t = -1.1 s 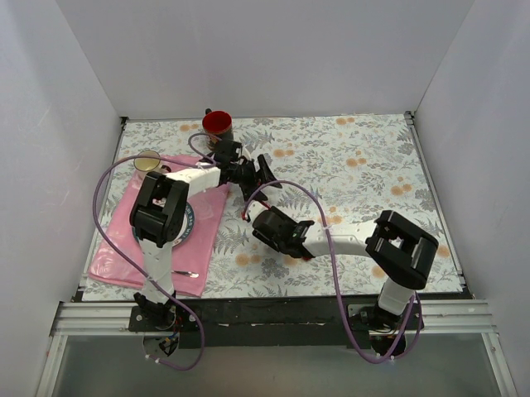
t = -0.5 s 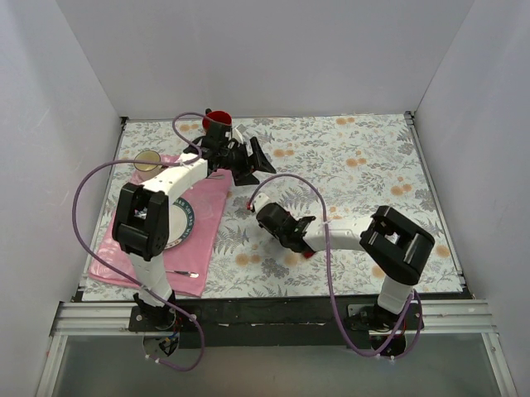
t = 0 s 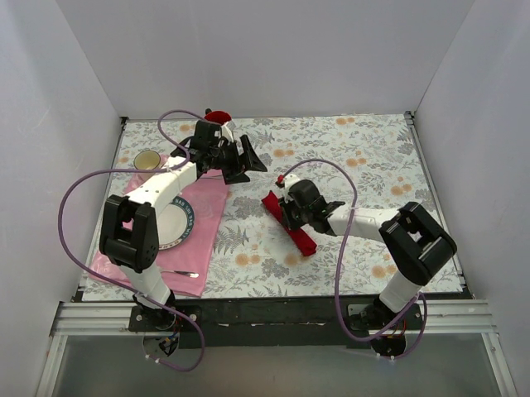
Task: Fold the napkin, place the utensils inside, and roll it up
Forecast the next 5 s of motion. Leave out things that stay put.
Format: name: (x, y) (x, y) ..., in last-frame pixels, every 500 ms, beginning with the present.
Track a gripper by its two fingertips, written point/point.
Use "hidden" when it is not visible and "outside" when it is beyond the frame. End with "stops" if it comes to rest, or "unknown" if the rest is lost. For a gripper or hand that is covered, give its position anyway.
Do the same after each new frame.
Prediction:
rolled red napkin: (289, 223) (293, 232) (299, 236) (301, 236) (301, 236) (301, 237) (297, 237) (291, 235) (288, 242) (289, 244) (290, 239)
robot's left gripper: (251, 179)/(267, 170) (269, 200)/(281, 188) (289, 211)/(300, 201) (287, 214)/(298, 204) (287, 213)/(299, 204) (281, 199)/(295, 186) (261, 190)/(276, 177) (257, 199)/(272, 189) (277, 201)/(289, 190) (282, 220)/(294, 209) (279, 220)/(291, 211)
robot's right gripper: (283, 222)/(286, 220) (288, 228)/(290, 228) (293, 231)/(295, 232) (295, 229)/(304, 229) (301, 241)/(312, 239) (289, 238)/(308, 223) (291, 233)/(303, 225) (285, 227)/(286, 226) (279, 235)/(280, 236) (282, 236)/(283, 237) (286, 239)/(295, 237)

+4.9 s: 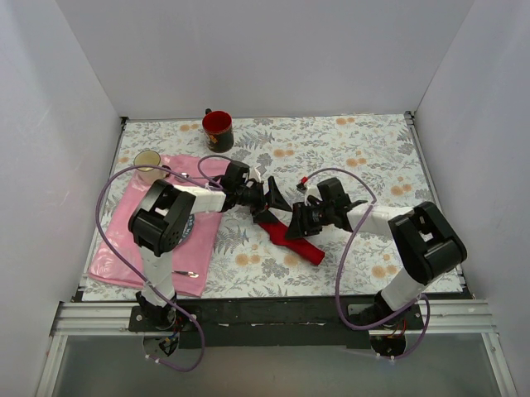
rolled red napkin: (290, 239) (289, 239) (289, 239) (288, 240) (288, 240) (287, 241) (287, 240) (290, 235) (301, 212) (332, 168) hidden
robot's left gripper: (279, 220)/(291, 211) (279, 214)/(293, 204) (280, 200)/(294, 191) (275, 205)/(289, 196) (274, 213)/(287, 203) (270, 204)/(282, 194) (260, 194)/(272, 184) (257, 193)/(269, 182) (258, 190)/(269, 179) (259, 194)/(269, 183) (258, 201)/(267, 190)
robot's right gripper: (285, 237)/(293, 236) (294, 244)/(301, 242) (293, 246)/(303, 242) (294, 248)/(303, 244) (294, 249)/(300, 246) (288, 247)/(306, 236) (275, 240)/(292, 227) (277, 231)/(289, 223) (291, 202)/(302, 197) (328, 157)/(339, 153) (327, 146)/(347, 139)

